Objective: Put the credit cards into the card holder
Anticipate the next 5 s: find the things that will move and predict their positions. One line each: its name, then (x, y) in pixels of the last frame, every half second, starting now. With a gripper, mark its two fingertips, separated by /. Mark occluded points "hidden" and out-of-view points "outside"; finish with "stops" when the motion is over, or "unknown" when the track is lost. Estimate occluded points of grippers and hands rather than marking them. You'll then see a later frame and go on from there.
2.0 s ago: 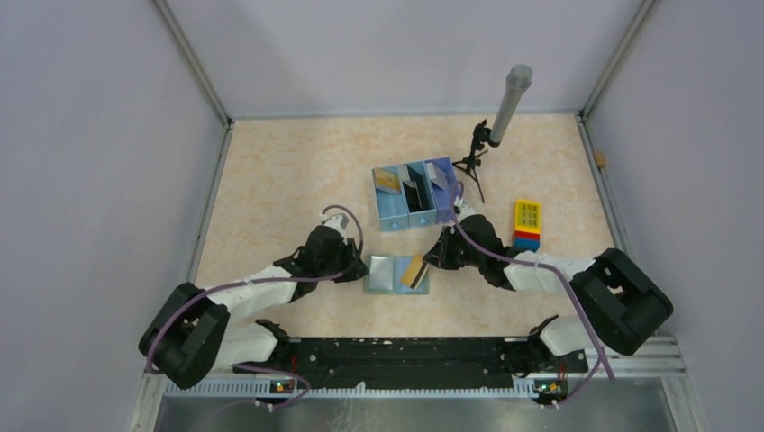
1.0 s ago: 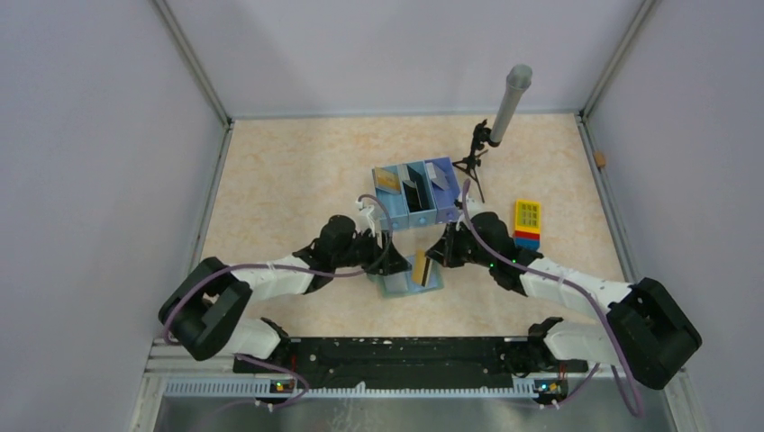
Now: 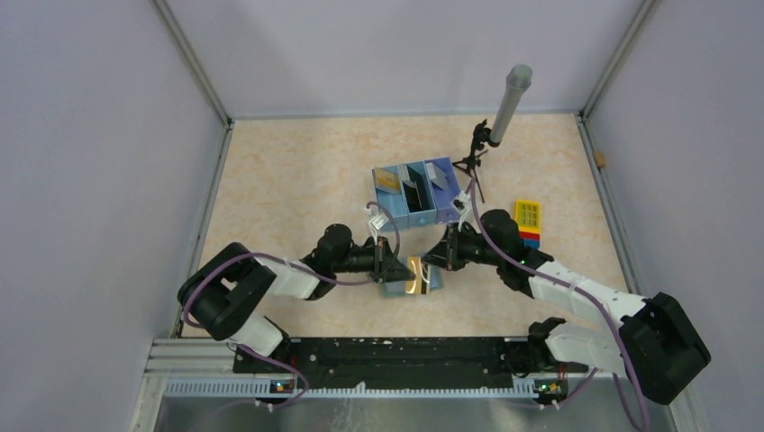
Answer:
gold credit card with black stripe: (418, 276) (411, 276) (401, 276) (399, 276) (401, 276) stops
robot's left gripper: (415, 275)/(415, 275) (408, 273)/(408, 273) (397, 274)/(397, 274) (397, 273)/(397, 273) (400, 274)/(400, 274) (402, 274)/(402, 274) (402, 277)/(402, 277) (397, 279)/(407, 272) (394, 281)/(410, 274) (399, 280)/(413, 273) (390, 281)/(410, 278)
robot's right gripper: (422, 257)/(422, 257) (431, 259)/(448, 257) (437, 262)/(450, 262) (435, 265)/(443, 265) (434, 264)/(436, 264) (434, 263)/(434, 263) stops

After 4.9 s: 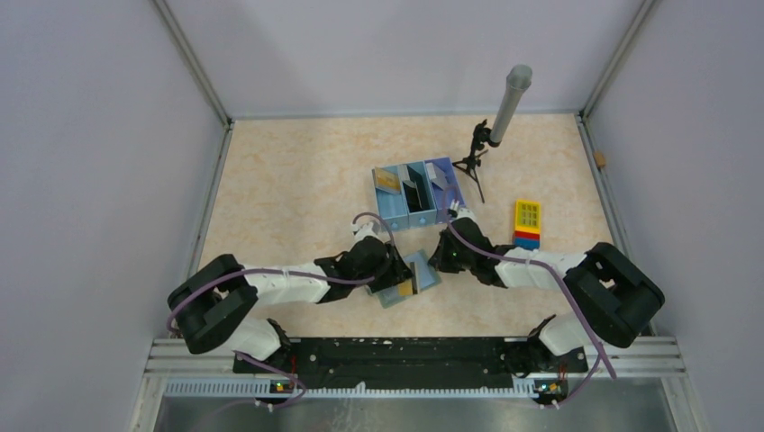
robot's left gripper: (396, 281)/(413, 274) (385, 278)/(411, 289) (387, 277)/(414, 294) (387, 276)/(413, 292) (387, 276)/(415, 289) (391, 280)/(420, 290) (392, 285)/(422, 290) (399, 286)/(428, 286) (393, 284)/(422, 284) (383, 275)/(411, 289) (385, 276)/(414, 294)

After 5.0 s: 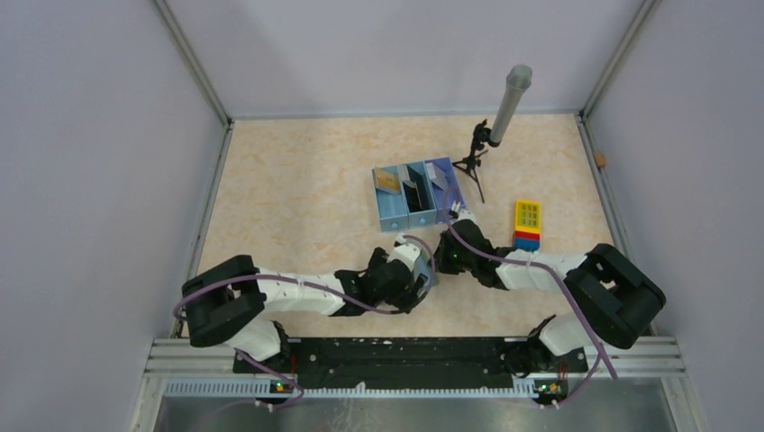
robot's left gripper: (385, 275)/(414, 294) (385, 273)/(414, 289) (380, 271)/(412, 283) (382, 273)/(414, 284) (386, 276)/(417, 280) (385, 286)/(414, 282) (391, 296)/(419, 289) (394, 297)/(422, 289) (397, 297)/(425, 289) (398, 297)/(426, 289) (385, 287)/(416, 297)

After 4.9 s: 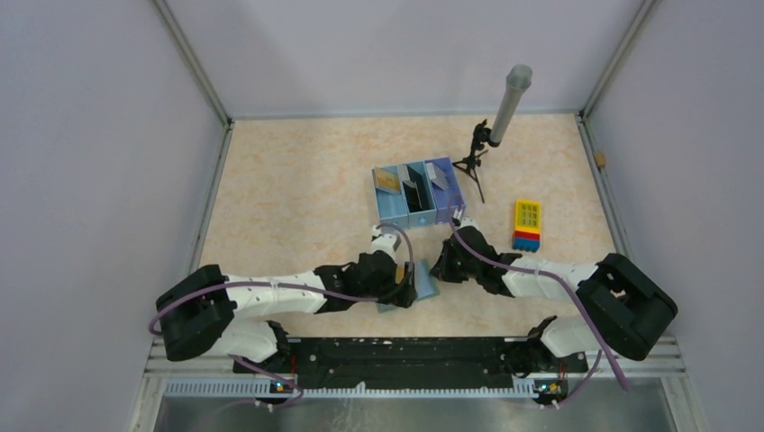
robot's left gripper: (385, 287)/(415, 294) (385, 282)/(414, 299) (380, 280)/(412, 294) (380, 280)/(413, 290) (388, 282)/(420, 288) (388, 294)/(420, 294) (396, 293)/(427, 291) (402, 295)/(432, 293) (400, 291)/(431, 291) (396, 282)/(426, 280) (405, 277)/(436, 277)

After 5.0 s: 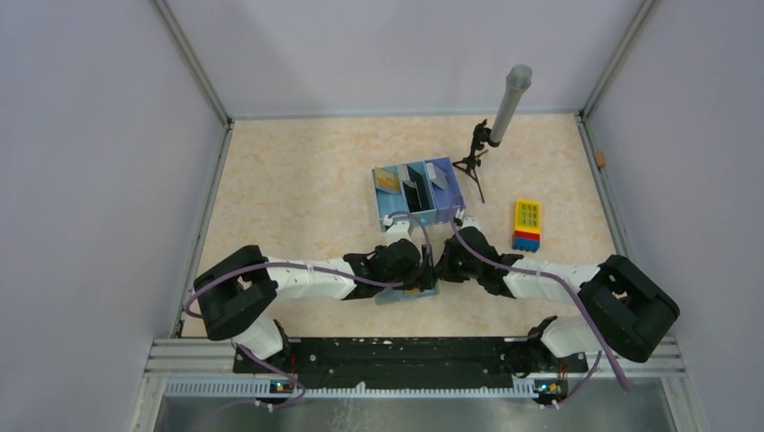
robot's left gripper: (405, 277)/(436, 278) (404, 278)/(436, 276) (388, 269)/(419, 265) (364, 283)/(393, 277) (370, 286)/(391, 282) (373, 284)/(392, 281) (373, 284)/(391, 281) (378, 285)/(387, 283) stops

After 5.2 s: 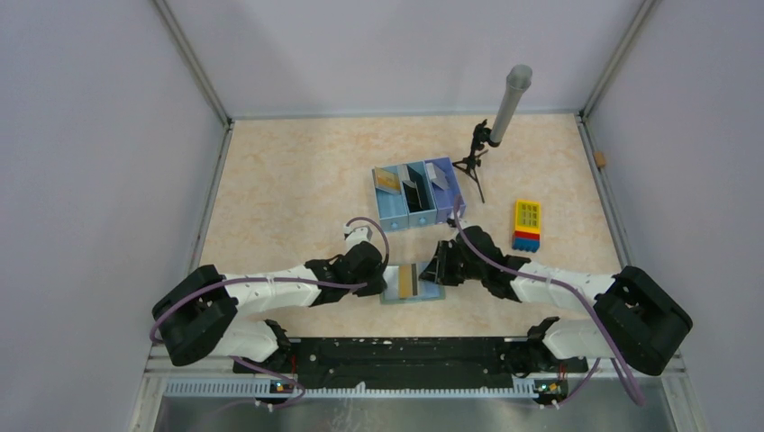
robot's left gripper: (380, 285)/(385, 284) (380, 285)/(385, 284) (380, 285)/(385, 284) (382, 285)/(383, 285) (383, 284)/(383, 284) (388, 279)/(388, 279) (392, 275)/(392, 275) (392, 275)/(392, 275) (376, 276)/(385, 274) (356, 268)/(385, 260) (339, 238)/(366, 226)
robot's right gripper: (420, 277)/(423, 277) (414, 277)/(417, 277) (413, 282)/(417, 282) (413, 280)/(415, 280) (412, 275)/(413, 275) (417, 269)/(419, 269) (414, 268)/(418, 267) (400, 273)/(410, 271) (394, 274)/(410, 271) (407, 247)/(433, 243) (397, 206)/(420, 201)

